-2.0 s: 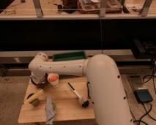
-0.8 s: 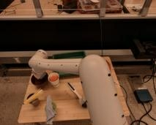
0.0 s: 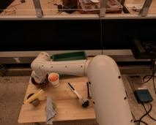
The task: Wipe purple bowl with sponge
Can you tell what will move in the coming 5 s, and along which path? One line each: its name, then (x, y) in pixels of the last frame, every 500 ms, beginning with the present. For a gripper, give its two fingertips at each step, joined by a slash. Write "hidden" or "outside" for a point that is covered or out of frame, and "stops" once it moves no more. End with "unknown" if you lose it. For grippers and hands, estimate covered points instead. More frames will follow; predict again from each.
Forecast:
grey-blue sponge: (39, 79) (41, 80) (43, 76) (40, 75) (37, 79) (39, 82) (43, 79) (41, 76) (37, 79) (36, 81) (36, 80)
robot's right gripper: (40, 79)/(39, 81) (43, 79)/(42, 80) (44, 76)/(43, 77) (41, 76)/(40, 77) (38, 79)/(37, 80) (39, 83)/(38, 84) (44, 79)/(43, 80) (42, 76)/(41, 77) (39, 78)/(38, 80) (38, 82)/(37, 83) (43, 80)/(42, 81)

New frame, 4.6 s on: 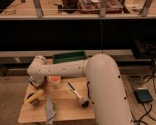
grey-blue sponge: (36, 82) (36, 80) (36, 77) (37, 77) (38, 80) (39, 82) (40, 79) (38, 78) (34, 80) (38, 80) (40, 77)
robot's right gripper: (38, 82)/(37, 84) (44, 79)/(43, 81) (42, 76)/(41, 77) (36, 78)/(35, 79) (36, 82)/(35, 84) (42, 82)/(41, 84) (42, 79)/(41, 80) (39, 77)/(38, 79) (37, 81)/(36, 82) (41, 80)/(41, 82) (42, 76)/(42, 77)

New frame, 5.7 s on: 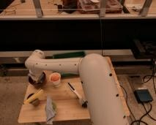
grey-blue sponge: (36, 77) (33, 79) (39, 79) (41, 75) (38, 74) (36, 77) (38, 78) (40, 75) (37, 74) (35, 77) (37, 79)
robot's right gripper: (38, 77)/(37, 79) (35, 81)/(35, 83) (40, 79)/(40, 81) (44, 76)/(43, 77) (40, 75)/(39, 76) (37, 77)/(36, 79) (41, 78)/(40, 80) (43, 75)/(43, 77) (39, 75)/(38, 76) (36, 78)/(36, 79) (39, 81)/(39, 82)

